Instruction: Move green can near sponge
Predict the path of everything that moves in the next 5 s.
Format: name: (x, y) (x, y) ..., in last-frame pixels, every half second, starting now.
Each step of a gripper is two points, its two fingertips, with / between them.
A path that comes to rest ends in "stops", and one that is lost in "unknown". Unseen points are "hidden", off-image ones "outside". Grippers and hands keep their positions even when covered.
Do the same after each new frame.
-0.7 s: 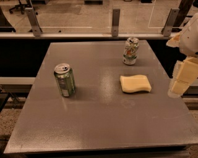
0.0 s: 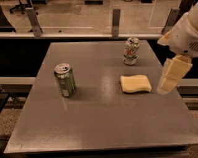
green can: (65, 80) (65, 80) (65, 80) (65, 80) (65, 80) (65, 80) (65, 80) (69, 77) (80, 72) (94, 68) (108, 68)
robot gripper: (162, 91)/(159, 42) (139, 89)/(135, 43) (115, 86)/(111, 43) (93, 86)/(92, 45) (77, 88)/(77, 49) (71, 91)/(71, 54) (67, 88)/(67, 61) (68, 82)/(68, 65) (80, 76)/(80, 60) (93, 71)/(94, 56) (107, 72)/(109, 57)

